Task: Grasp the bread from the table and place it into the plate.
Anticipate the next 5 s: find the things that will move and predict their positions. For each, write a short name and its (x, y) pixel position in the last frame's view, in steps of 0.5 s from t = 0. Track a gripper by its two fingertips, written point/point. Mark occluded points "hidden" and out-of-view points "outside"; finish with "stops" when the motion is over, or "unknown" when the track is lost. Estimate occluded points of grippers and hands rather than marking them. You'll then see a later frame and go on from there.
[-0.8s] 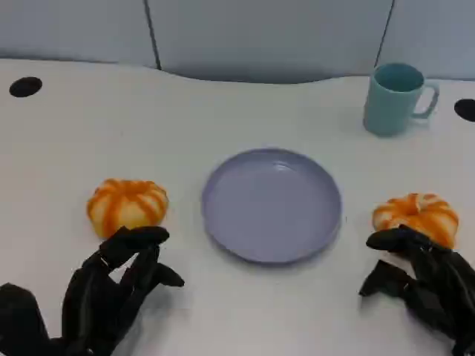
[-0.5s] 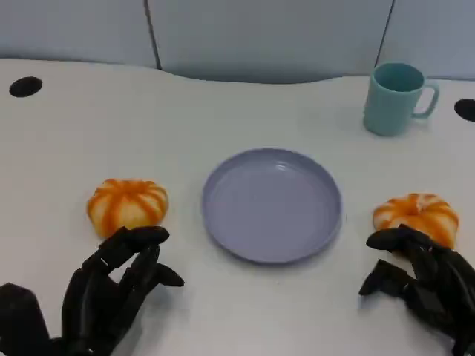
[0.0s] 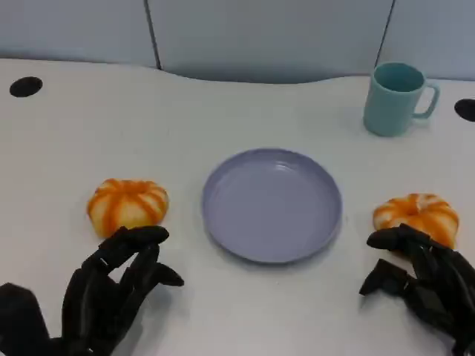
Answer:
orange striped bread roll: (128, 208) (128, 208) (128, 208) (128, 208) (128, 208) (128, 208) (128, 208) (129, 209) (129, 211) (131, 212) (153, 201)
left gripper: (183, 283)/(168, 234) (180, 270)/(165, 218) (166, 262)/(159, 193) (151, 254)/(156, 167) (134, 239)/(147, 151) (125, 231)/(144, 162) (126, 231)/(150, 180) (129, 232)/(153, 186) (131, 236)/(154, 192) (135, 236)/(154, 196) (158, 225)/(176, 186)
right gripper: (361, 292)/(368, 242) (358, 292)/(365, 241) (351, 291)/(356, 240) (348, 289)/(353, 239) (347, 288)/(353, 238) (347, 289)/(353, 239) (349, 291)/(355, 241) (350, 294)/(355, 244) (351, 298)/(358, 247) stops

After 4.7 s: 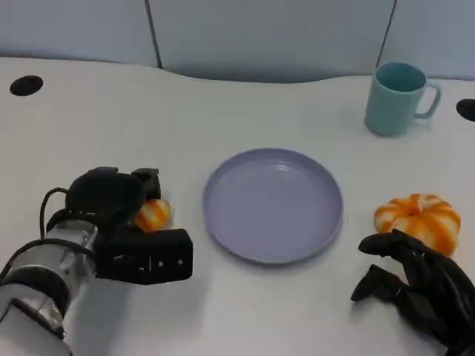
orange striped bread roll: (132, 211) (168, 193) (203, 176) (234, 176) (262, 188) (274, 196) (277, 202) (279, 208) stops
left gripper: (137, 235)/(154, 197) (173, 218)/(191, 179) (208, 202)/(228, 161) (235, 202)/(260, 164) (257, 215)/(289, 179) (265, 216)/(296, 175) (264, 211)/(288, 158) (263, 206)/(280, 141) (222, 195)/(226, 133) (199, 233)/(168, 179) (180, 289)/(158, 240)

